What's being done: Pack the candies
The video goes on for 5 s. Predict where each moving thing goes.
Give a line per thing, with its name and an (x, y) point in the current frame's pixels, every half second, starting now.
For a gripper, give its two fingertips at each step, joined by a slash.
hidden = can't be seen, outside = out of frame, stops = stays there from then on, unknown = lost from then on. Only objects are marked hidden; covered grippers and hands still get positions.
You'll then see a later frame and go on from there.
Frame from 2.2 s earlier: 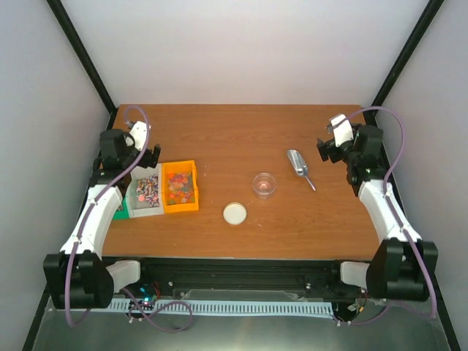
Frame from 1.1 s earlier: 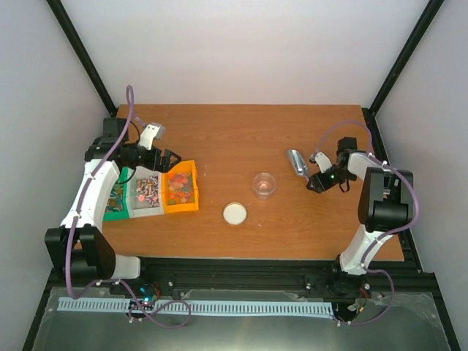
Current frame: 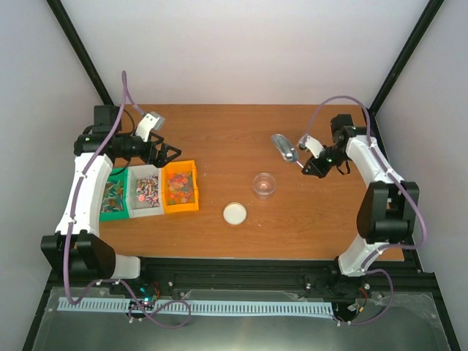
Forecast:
metal scoop: (287, 151) (248, 175) (226, 196) (224, 198) (224, 199) (225, 200) (227, 196) (228, 185) stops
robot's left gripper: (162, 140)/(180, 153) (181, 141)/(191, 166) (212, 179)/(212, 197) (217, 186)/(218, 193) (219, 191)/(219, 192) (222, 192)/(222, 193) (224, 189)/(224, 189) (223, 177)/(223, 178) stops
robot's right gripper: (303, 173)/(304, 171) (265, 199)/(265, 197) (254, 207)/(254, 205) (252, 208)/(252, 205) (253, 209)/(253, 207) (253, 209)/(253, 207) (253, 209)/(255, 187) (249, 190)/(250, 172) (248, 186)/(249, 176) stops

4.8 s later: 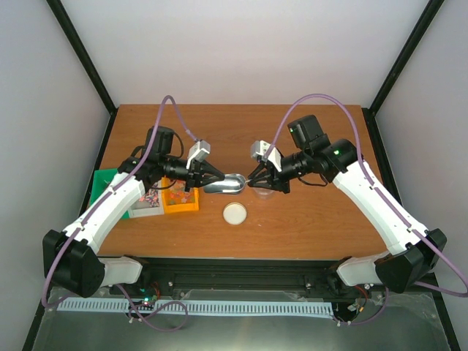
metal scoop: (228, 184) (228, 183) (228, 184) (229, 183) (233, 181) (236, 182) (239, 181) (243, 179) (246, 176) (248, 169) (243, 169)
green, white and orange three-section candy bin: (146, 191) (146, 191) (146, 191) (146, 191) (146, 191) (146, 191) (148, 190) (159, 182) (173, 170) (179, 165) (185, 174)
robot's left gripper: (223, 177)/(223, 177) (224, 176)/(224, 176) (224, 177)/(224, 177) (222, 171)/(223, 182) (187, 152)/(196, 171) (172, 153)/(181, 175) (180, 152)/(189, 173) (191, 138)/(205, 154) (193, 124)/(208, 137) (153, 138)/(169, 143) (167, 163)/(178, 168)
robot's right gripper: (249, 184)/(249, 179) (250, 184)/(250, 181) (249, 184)/(249, 181) (249, 182)/(249, 181) (251, 181)/(252, 180) (254, 183)/(254, 181) (258, 182)/(258, 180) (263, 181)/(264, 180) (266, 179)/(266, 178) (265, 171)/(266, 170) (257, 171)/(257, 170)

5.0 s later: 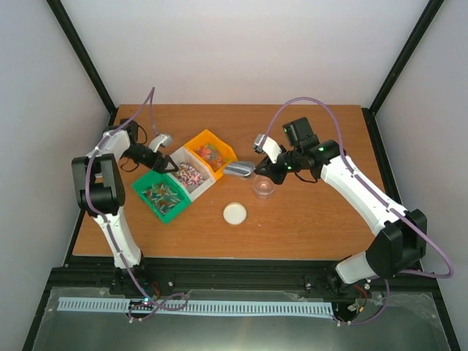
metal scoop: (242, 169) (232, 172) (234, 163) (234, 165) (237, 174) (234, 169) (229, 165) (227, 170) (230, 166) (234, 166) (239, 165)
green, white and orange three-section candy bin: (186, 175) (188, 178) (188, 179) (192, 185) (194, 188) (194, 188) (198, 191) stops
robot's left gripper: (168, 164)/(178, 170) (170, 159)/(181, 167) (186, 144)/(197, 152) (192, 160)/(201, 166) (187, 164)/(198, 171) (183, 165)/(196, 172) (186, 170)/(198, 176) (186, 166)/(199, 172) (179, 160)/(195, 165) stops
robot's right gripper: (256, 171)/(256, 170) (244, 173)/(245, 172) (245, 165)/(246, 164) (244, 164)/(245, 163) (243, 172)/(244, 171) (240, 169)/(240, 168) (235, 166)/(235, 165) (234, 174)/(234, 173) (242, 169)/(243, 168) (249, 173)/(250, 172) (252, 170)/(253, 169)

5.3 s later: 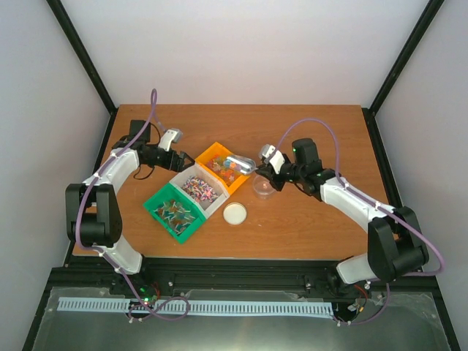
metal scoop: (242, 165) (250, 160) (269, 165) (285, 174) (284, 184) (284, 184) (284, 181) (276, 172) (251, 166) (243, 168) (239, 168)
robot's left gripper: (179, 158)/(194, 162) (179, 157)/(194, 162) (180, 157)/(194, 162) (179, 156)/(194, 162) (180, 156)/(194, 162) (180, 156)/(194, 162) (180, 156)/(194, 162) (180, 157)/(194, 162) (179, 159)/(193, 166) (178, 163)/(192, 170) (184, 167)/(197, 175)
robot's right gripper: (257, 170)/(257, 169) (262, 165)/(262, 164) (288, 170)/(289, 169) (301, 182)/(301, 181) (299, 188)/(300, 187) (297, 185)/(297, 184) (296, 183)/(297, 182) (289, 174)/(290, 172) (261, 165)/(262, 164) (249, 166)/(249, 165) (244, 168)/(245, 167)

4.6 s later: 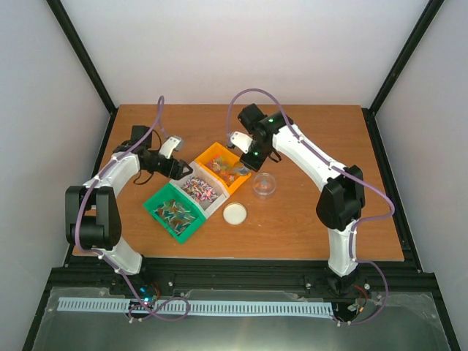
metal scoop: (242, 168) (239, 168) (232, 167) (223, 166) (222, 169) (223, 170) (225, 169) (227, 164) (235, 154) (258, 159) (276, 177)
robot's left gripper: (179, 164)/(193, 171) (185, 168)/(197, 175) (188, 170)/(199, 176) (191, 171)/(200, 176) (191, 170)/(200, 175) (191, 165)/(202, 171) (191, 166)/(201, 171) (190, 166)/(202, 171) (185, 155)/(200, 163) (182, 153)/(198, 162) (178, 153)/(195, 163)
robot's right gripper: (247, 166)/(248, 165) (244, 168)/(244, 167) (236, 166)/(237, 165) (232, 170)/(232, 169) (229, 174)/(230, 173) (232, 179)/(233, 178) (236, 178)/(237, 177) (240, 174)/(241, 173) (249, 160)/(249, 159) (278, 165)/(278, 164) (295, 184)/(295, 183)

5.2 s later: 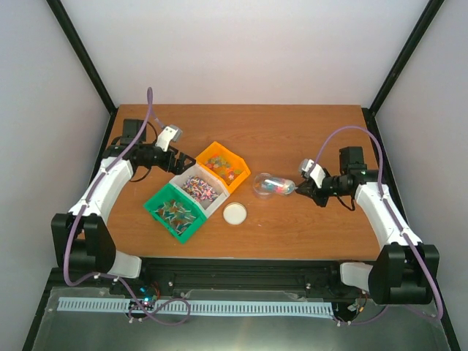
metal scoop: (281, 186) (286, 186) (284, 182) (284, 180) (279, 172) (252, 179) (225, 193) (226, 189) (225, 184) (225, 186) (227, 189)
robot's left gripper: (177, 152)/(195, 162) (178, 152)/(195, 162) (178, 151)/(195, 161) (177, 151)/(195, 161) (175, 152)/(193, 163) (167, 161)/(185, 169) (162, 172)/(179, 179) (168, 183)/(180, 190) (174, 185)/(185, 192) (176, 186)/(186, 192) (179, 186)/(189, 192)
robot's right gripper: (297, 190)/(298, 189) (300, 189)/(301, 187) (296, 184)/(297, 183) (296, 183)/(297, 182) (295, 175)/(295, 174) (260, 171)/(261, 170) (237, 191)/(238, 190) (236, 186)/(237, 185) (234, 187)/(235, 186) (236, 185)/(237, 184) (231, 187)/(231, 186)

